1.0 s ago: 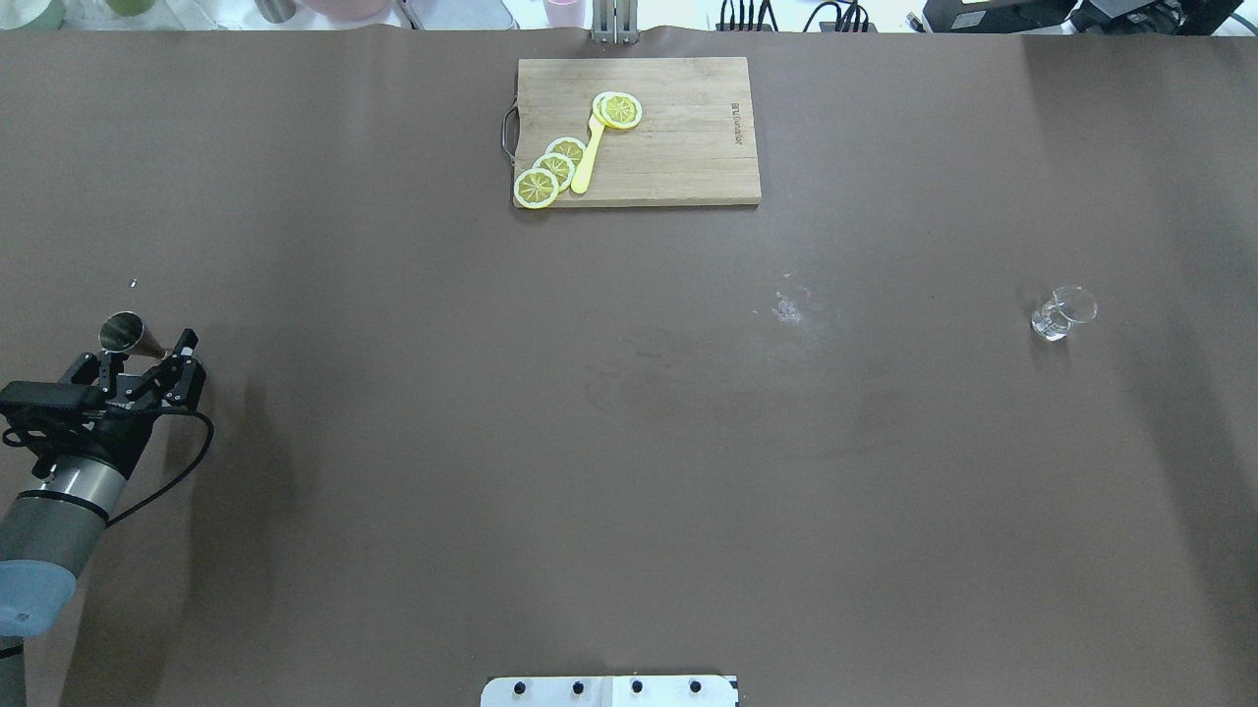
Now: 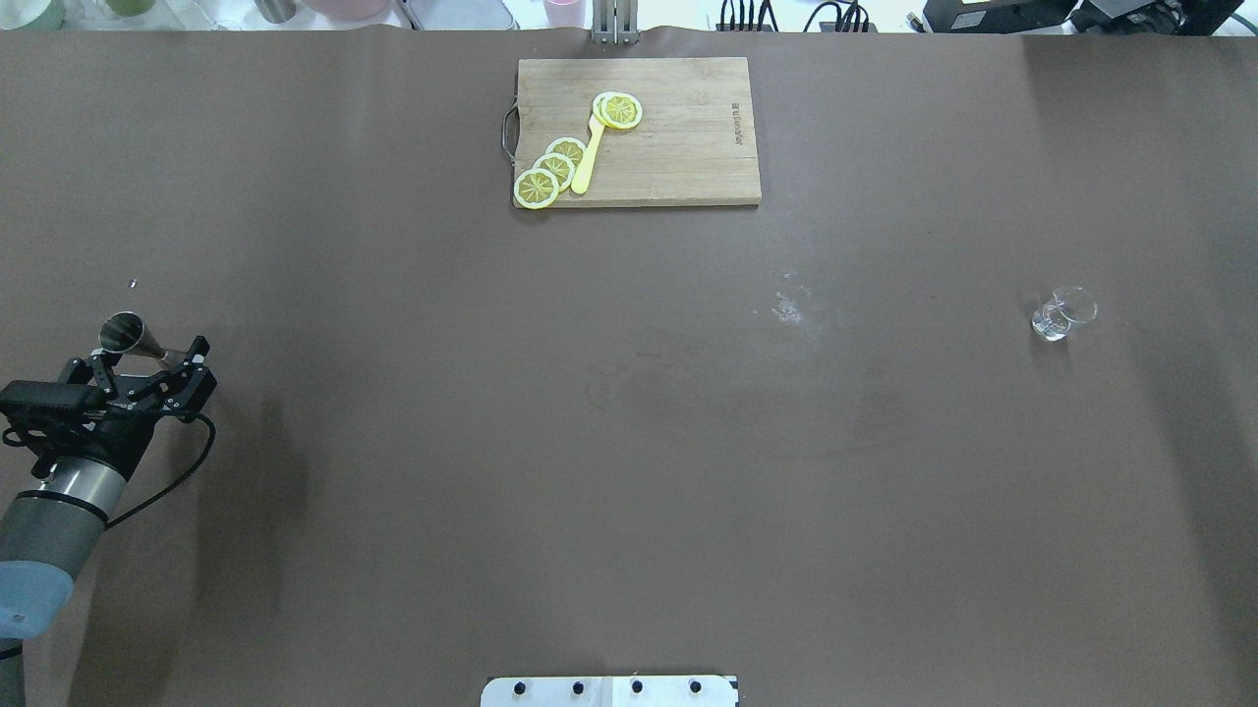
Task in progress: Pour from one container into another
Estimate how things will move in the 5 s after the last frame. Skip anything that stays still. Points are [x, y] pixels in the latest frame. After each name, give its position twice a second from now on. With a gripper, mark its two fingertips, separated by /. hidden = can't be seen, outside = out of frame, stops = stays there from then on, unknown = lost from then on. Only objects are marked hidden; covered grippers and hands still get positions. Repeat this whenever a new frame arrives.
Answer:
robot's left gripper: [132, 334]/[206, 340] [118, 331]/[195, 339] [82, 324]/[163, 336] [62, 296]/[148, 316] [79, 257]/[163, 283] [108, 192]/[187, 220] [51, 181]/[128, 197] outside outside outside outside

